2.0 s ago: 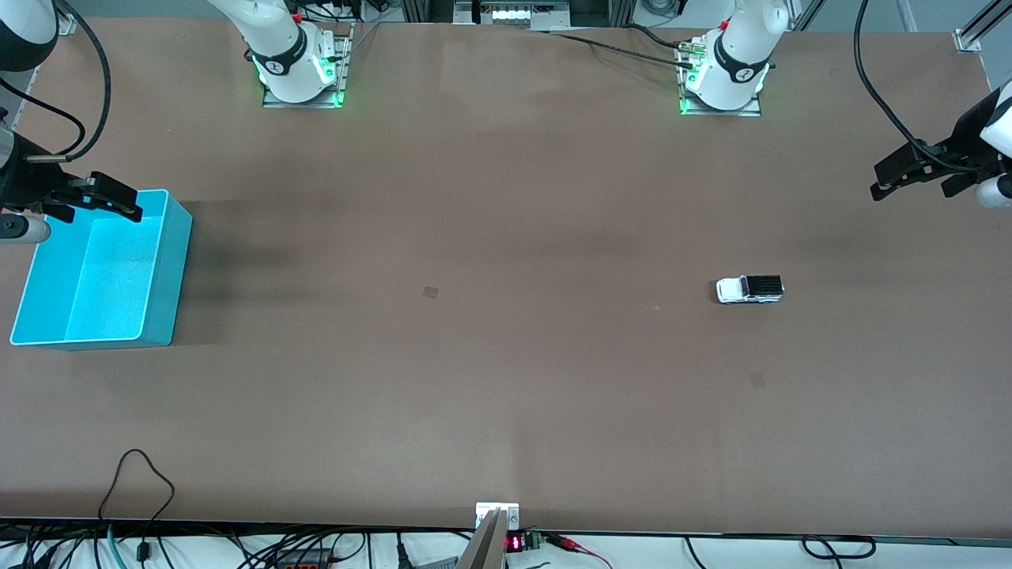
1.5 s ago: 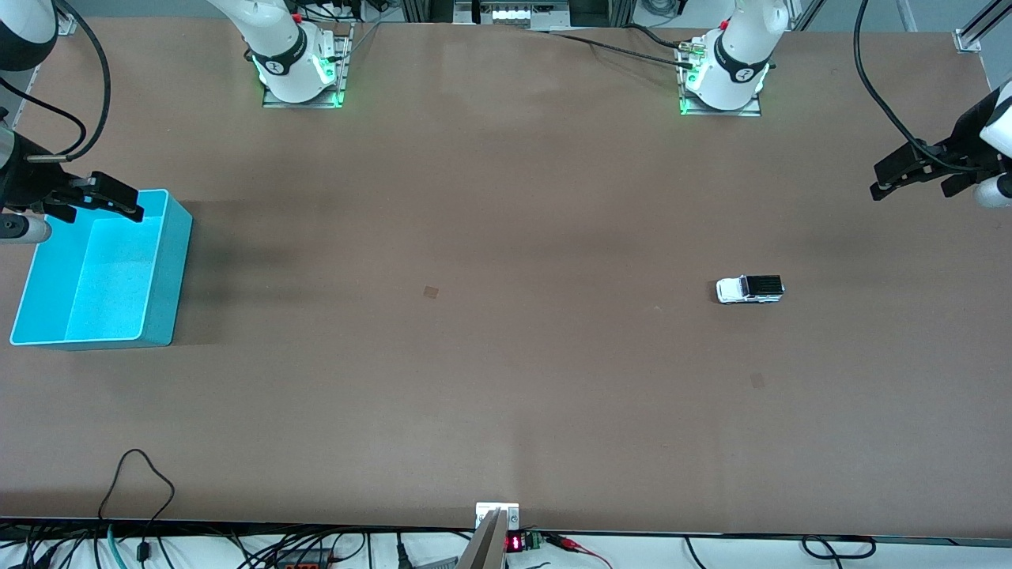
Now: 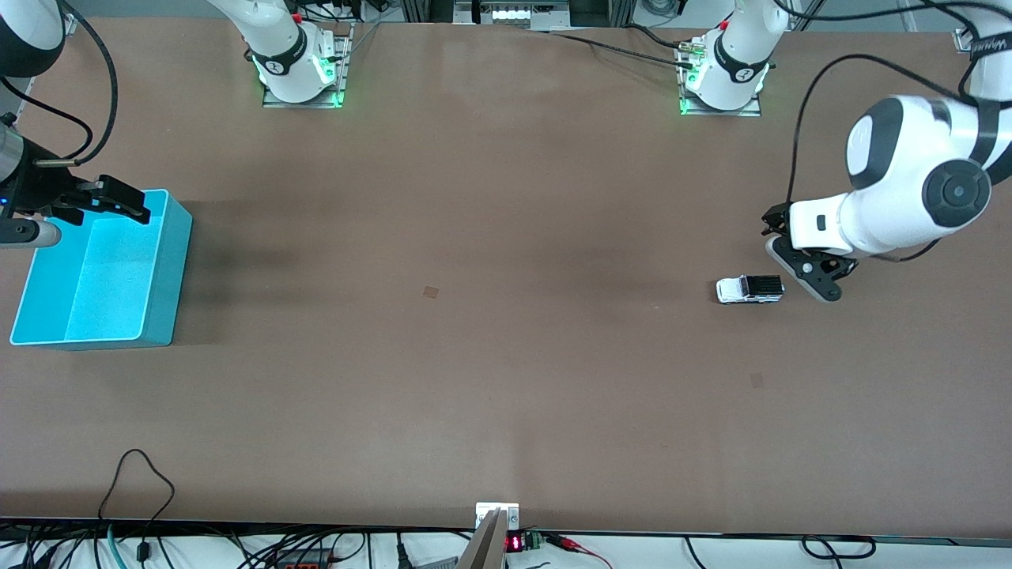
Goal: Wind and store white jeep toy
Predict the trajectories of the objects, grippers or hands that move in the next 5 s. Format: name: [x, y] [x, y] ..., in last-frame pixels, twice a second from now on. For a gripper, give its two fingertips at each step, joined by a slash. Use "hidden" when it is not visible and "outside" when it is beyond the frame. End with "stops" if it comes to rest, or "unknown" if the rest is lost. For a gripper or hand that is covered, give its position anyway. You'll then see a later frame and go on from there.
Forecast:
robot's left gripper: [767, 232]/[803, 266] [773, 251]/[787, 295] [769, 264]/[774, 307] [765, 267]/[769, 308] [763, 268]/[768, 308] [760, 266]/[764, 306] [757, 269]/[760, 308] [754, 269]/[757, 307] [755, 280]/[757, 302] stops

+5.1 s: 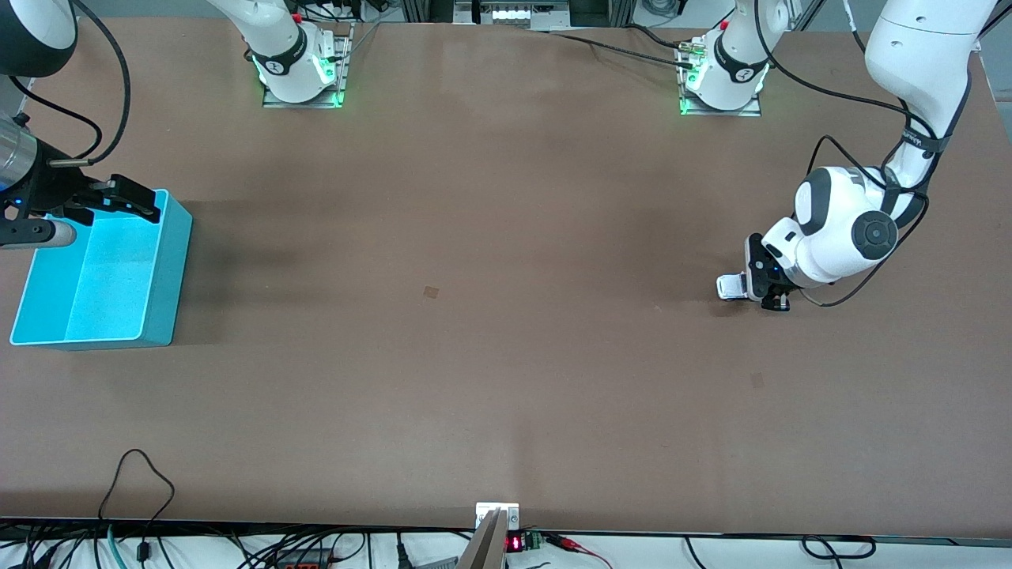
white jeep toy: [749, 286] [753, 286] [764, 285] [780, 284] [797, 283] [807, 283] [813, 282] [815, 281] [763, 281] [683, 281] [585, 281]
robot's left gripper: [753, 276]/[755, 298] [755, 276]/[757, 297] [765, 275]/[766, 297] [782, 274]/[784, 296] [798, 274]/[800, 295] [814, 273]/[817, 294] [834, 272]/[837, 293] [833, 264]/[833, 301] [850, 250]/[850, 292] [820, 260]/[817, 303] [754, 261]/[759, 305]

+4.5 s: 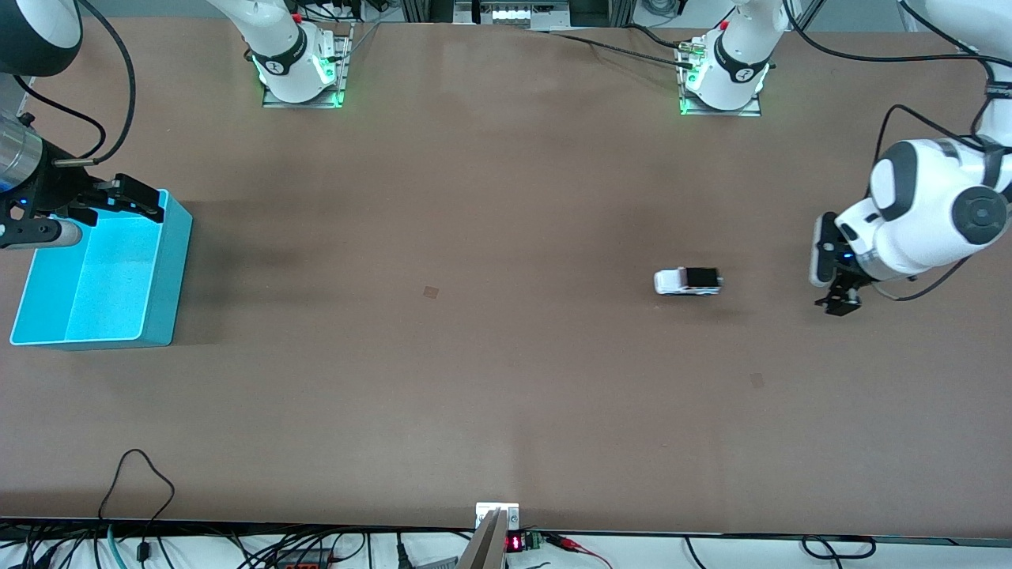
white jeep toy: [689, 281] [592, 281] [494, 281] [396, 281] [349, 281] [302, 281] stops
robot's left gripper: [824, 260]/[820, 302] [758, 261]/[761, 304] [738, 276]/[768, 314] [755, 294]/[803, 317] [810, 299]/[867, 308] [853, 289]/[912, 291] [889, 259]/[951, 258] [889, 249]/[952, 248] [889, 243]/[951, 240] stops
robot's right gripper: [98, 220]/[158, 217] [98, 220]/[158, 217] [98, 220]/[158, 217] [99, 220]/[159, 217] [103, 223]/[162, 220] [109, 214]/[167, 211] [128, 211]/[179, 185] [210, 211]/[247, 175] [248, 231]/[267, 190] [273, 254]/[283, 215] [295, 279]/[296, 241]

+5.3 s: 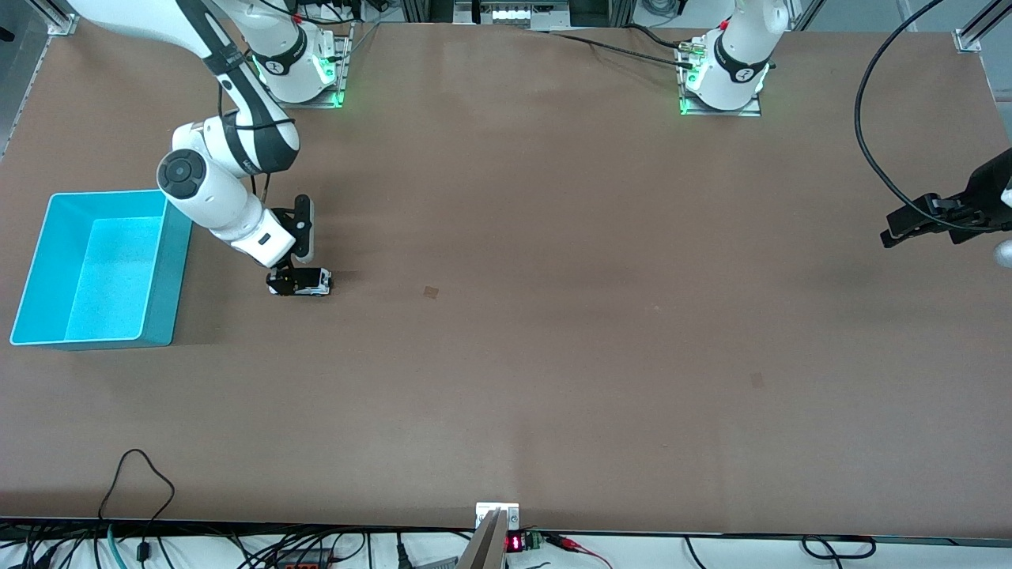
white jeep toy: [300, 281] [300, 281] [300, 281] [300, 282] [296, 284] [279, 283] [232, 271] [169, 253] [121, 243] [126, 261] [128, 269]
robot's right gripper: [299, 288]/[300, 249] [299, 294]/[299, 256] [297, 297]/[298, 259] [302, 299]/[303, 263] [305, 294]/[305, 274] [294, 296]/[297, 275] [196, 274]/[216, 256] [121, 249]/[147, 241] [97, 249]/[123, 247] [104, 269]/[129, 268] [115, 275]/[139, 274]

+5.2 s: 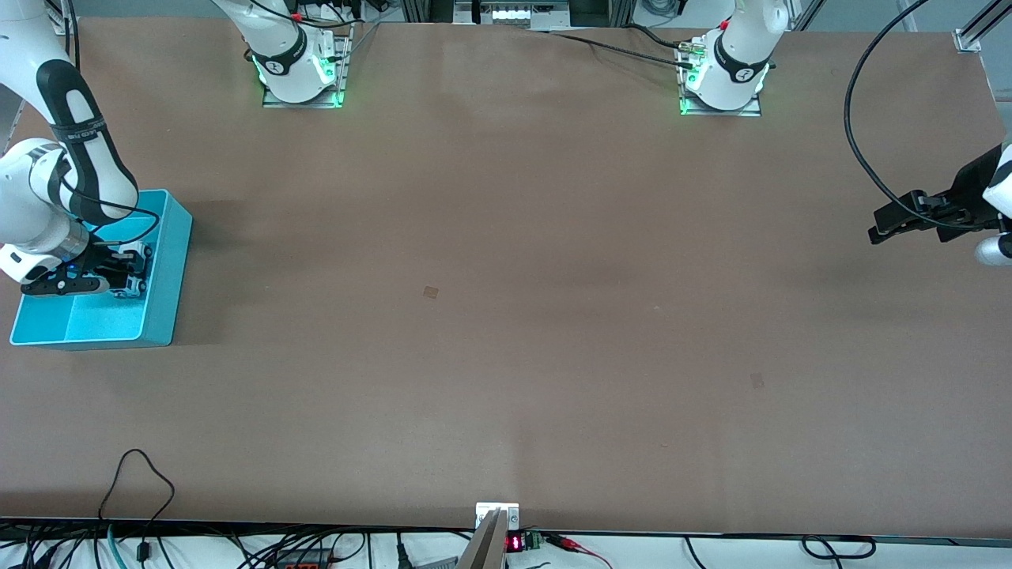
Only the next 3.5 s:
robot's right gripper: [114, 275]/[140, 273] [96, 277]/[141, 274] [65, 260]/[114, 255] [32, 223]/[90, 214] [92, 208]/[152, 199] [104, 199]/[165, 189] [106, 206]/[167, 196] [106, 208]/[167, 203]

